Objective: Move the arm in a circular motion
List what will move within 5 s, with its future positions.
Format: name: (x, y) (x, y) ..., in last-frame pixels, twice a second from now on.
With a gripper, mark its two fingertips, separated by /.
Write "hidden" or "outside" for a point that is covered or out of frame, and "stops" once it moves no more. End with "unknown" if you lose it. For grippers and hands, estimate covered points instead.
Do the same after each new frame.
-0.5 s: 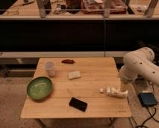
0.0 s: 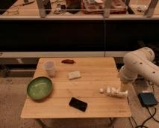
robot's right gripper: (121, 90)/(117, 76) (121, 90)/(117, 76) (121, 90)/(117, 76) (121, 90)/(117, 76) (118, 89)/(115, 79) (114, 95)/(110, 84) (104, 95)/(99, 84) (97, 96)/(91, 85) (83, 94)/(77, 84) (75, 92)/(69, 83) (70, 88)/(64, 79)

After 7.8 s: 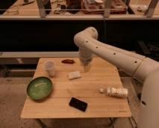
robot's right gripper: (86, 73)/(81, 63) (95, 74)/(88, 61) (106, 74)/(104, 69) (103, 80)/(103, 78) (86, 86)/(86, 85) (67, 86)/(66, 85) (59, 77)/(58, 76) (68, 71)/(67, 71) (83, 70)/(83, 69) (102, 76)/(100, 70) (105, 81)/(101, 70)

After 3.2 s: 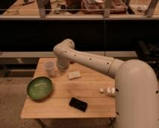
robot's right gripper: (60, 74)/(60, 73) (74, 71)/(73, 70) (91, 71)/(91, 70) (105, 78)/(101, 68) (104, 84)/(99, 73) (100, 85)/(94, 74) (90, 84)/(85, 78) (83, 82)/(79, 76) (85, 82)/(78, 73) (81, 81)/(74, 71) (79, 80)/(72, 71)

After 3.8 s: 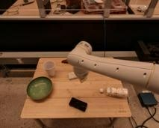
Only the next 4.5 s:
robot's right gripper: (83, 83)/(77, 75) (85, 81)/(77, 72) (81, 81)/(74, 72) (81, 78)/(73, 69) (81, 78)/(73, 69) (84, 78)/(77, 69) (82, 77)/(78, 69) (88, 67)/(87, 66) (95, 64)/(95, 63) (104, 71)/(104, 70)

